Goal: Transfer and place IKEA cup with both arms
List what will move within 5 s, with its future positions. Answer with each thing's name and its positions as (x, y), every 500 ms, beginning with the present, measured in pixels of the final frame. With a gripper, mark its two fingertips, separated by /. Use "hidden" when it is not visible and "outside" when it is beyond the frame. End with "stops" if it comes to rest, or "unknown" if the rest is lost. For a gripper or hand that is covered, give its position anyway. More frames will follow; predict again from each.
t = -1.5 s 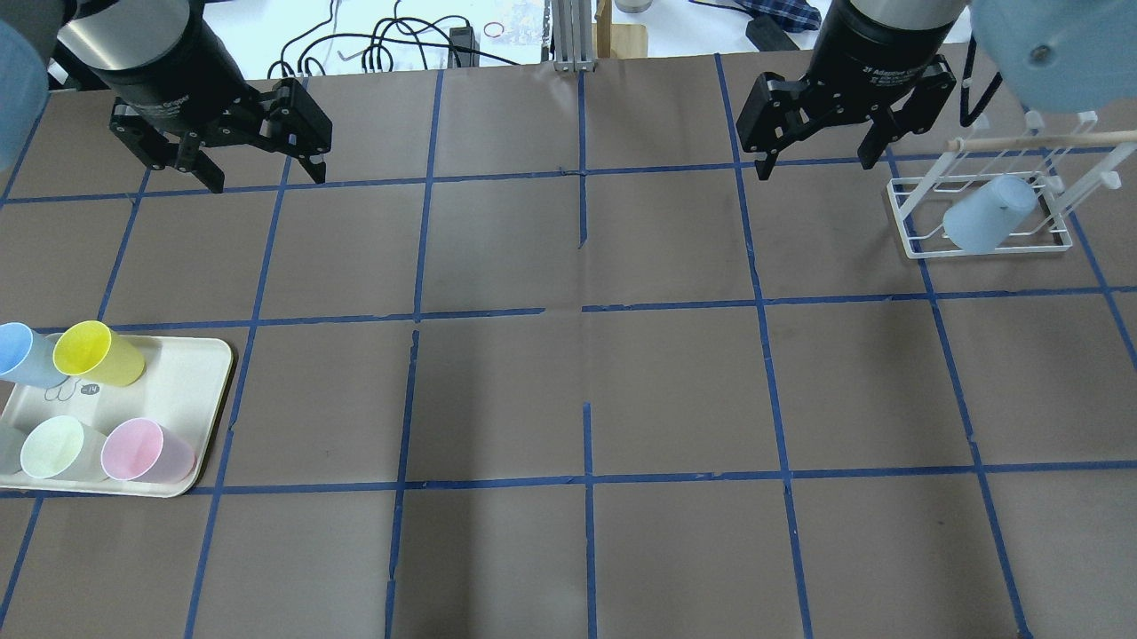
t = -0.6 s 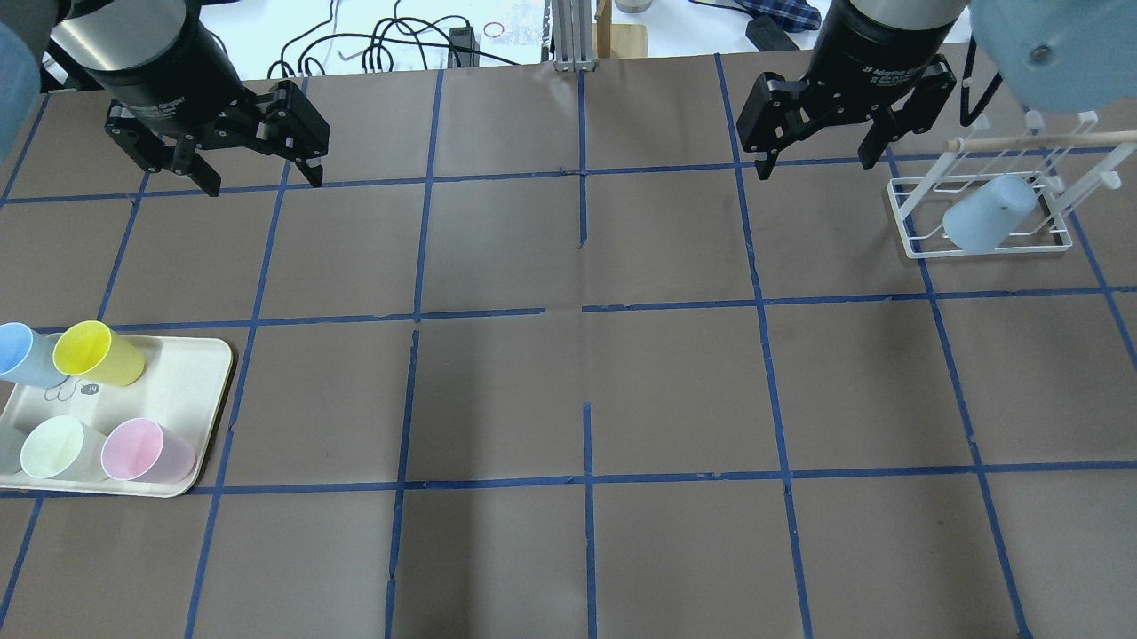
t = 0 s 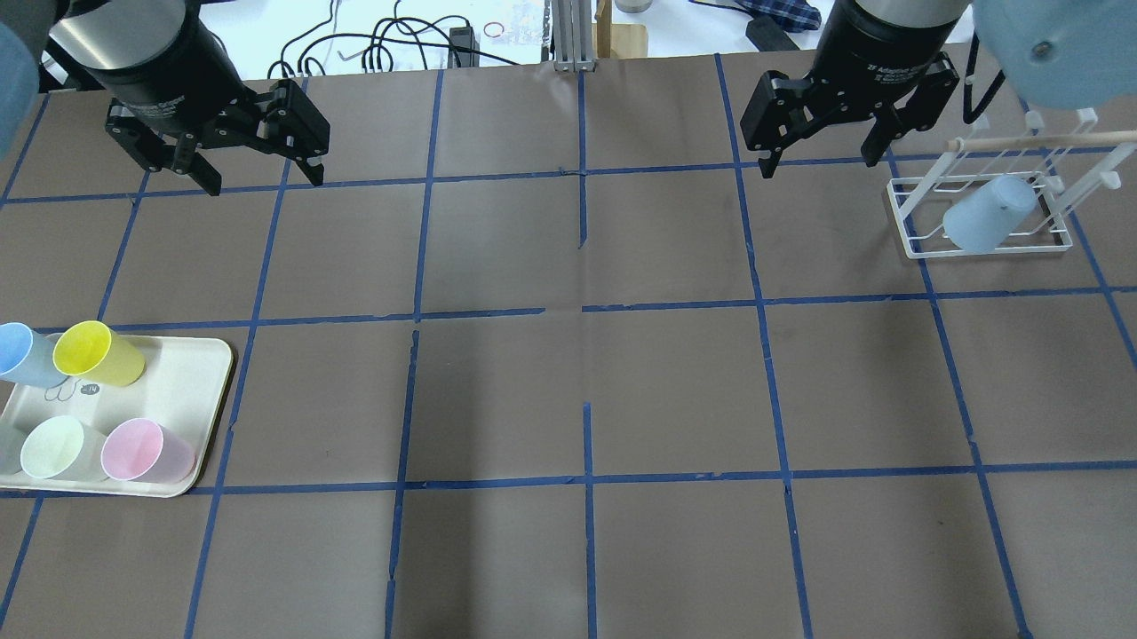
light blue cup: (988, 215) (988, 215) (988, 215) (988, 215) (988, 215) (988, 215) (988, 215) (988, 215) (988, 216) (994, 214) (1014, 198)
robot's right gripper: (773, 167)/(866, 156) (819, 135)/(903, 121) (897, 135)/(979, 123) (967, 155)/(1044, 134) (985, 174)/(1038, 140) (984, 187)/(1026, 152) (985, 202)/(1027, 168) (984, 206)/(1024, 172) (979, 209)/(1018, 178) (987, 207)/(1017, 183) (1006, 188)/(1038, 162)

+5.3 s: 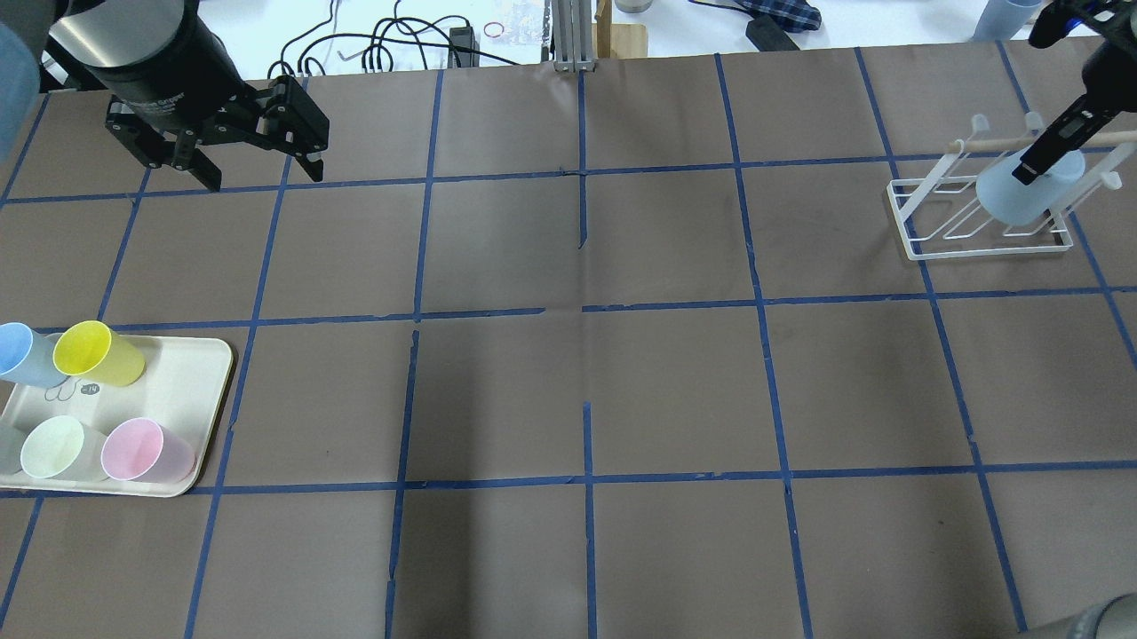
light blue cup: (1029, 186) (1016, 162) (929, 150) (819, 132) (671, 98) (572, 114) (546, 120) stops
robot's left gripper: (221, 183)/(315, 173) (216, 176)/(305, 155) (205, 193)/(282, 169) (193, 213)/(248, 181) (312, 238)/(343, 187) (446, 208)/(465, 140) (475, 200)/(469, 122) (490, 205)/(476, 126) (522, 207)/(507, 127) (531, 200)/(514, 122) (534, 184)/(515, 112)
robot's right gripper: (1022, 174)/(1057, 146) (1017, 152)/(1056, 122) (920, 135)/(957, 115) (793, 103)/(825, 103) (689, 47)/(712, 79) (581, 79)/(605, 125) (564, 79)/(586, 130) (562, 74)/(583, 126) (564, 78)/(584, 128) stops

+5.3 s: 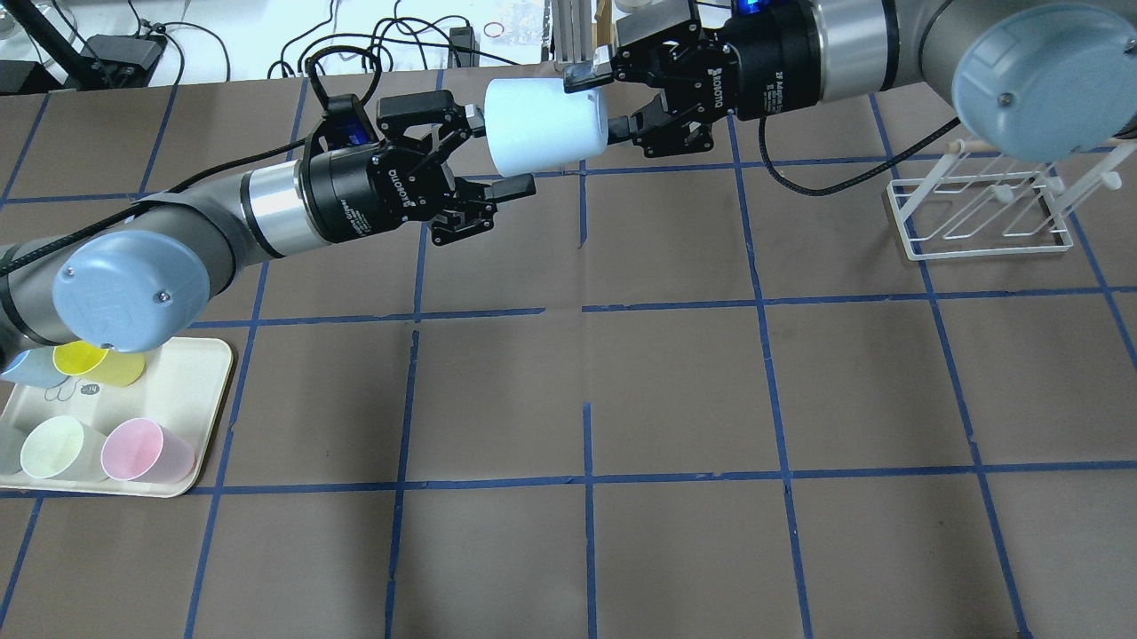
light blue cup: (545, 124) (547, 126) (547, 128) (537, 145) (476, 201) (352, 290) (237, 330) (184, 331) (175, 339) (183, 346) (187, 351)
robot's left gripper: (536, 181)/(519, 116) (540, 165)/(534, 136) (540, 159)/(539, 156) (535, 165)/(534, 163) (472, 227)/(473, 224) (329, 307)/(331, 306) (203, 326)/(205, 326) (153, 324)/(155, 324) (143, 334)/(146, 333) (152, 340)/(154, 340) (156, 344)/(158, 344)
robot's right gripper: (565, 85)/(584, 135) (565, 85)/(584, 135) (571, 49)/(600, 132) (595, 50)/(633, 127) (630, 89)/(683, 148) (703, 175)/(780, 198) (754, 153)/(841, 151) (763, 132)/(851, 126) (770, 148)/(860, 139) stops

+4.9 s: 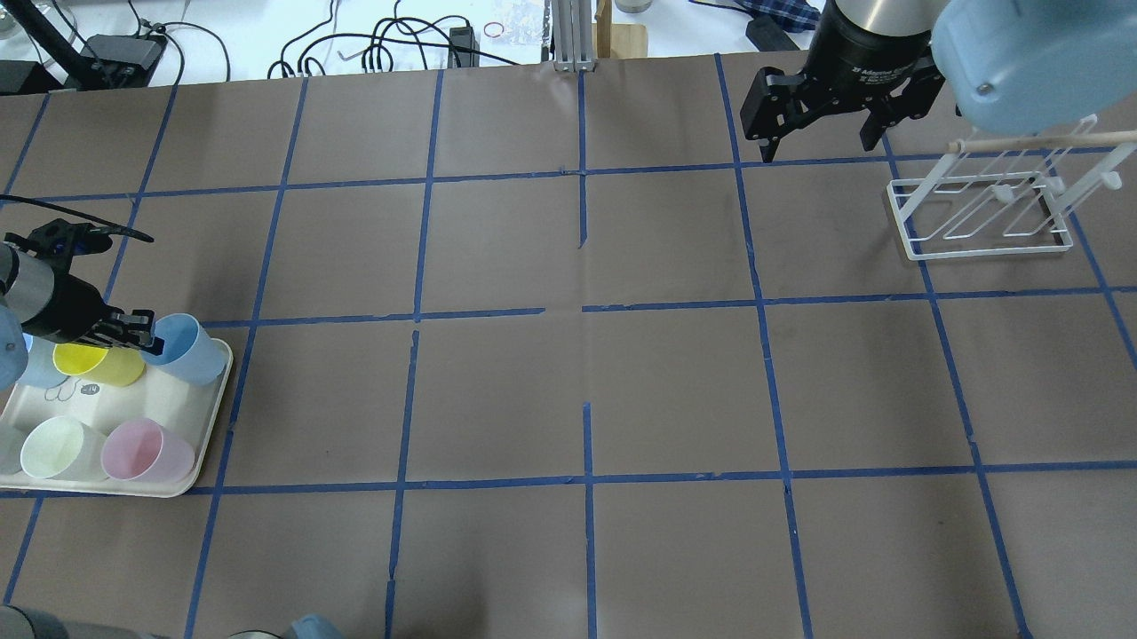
robot's left gripper: (155, 343)/(158, 343) (149, 344)/(166, 342) (119, 323)/(176, 318) (142, 240)/(213, 227) (238, 209)/(322, 197) (255, 213)/(344, 200) (228, 207)/(320, 190) stops

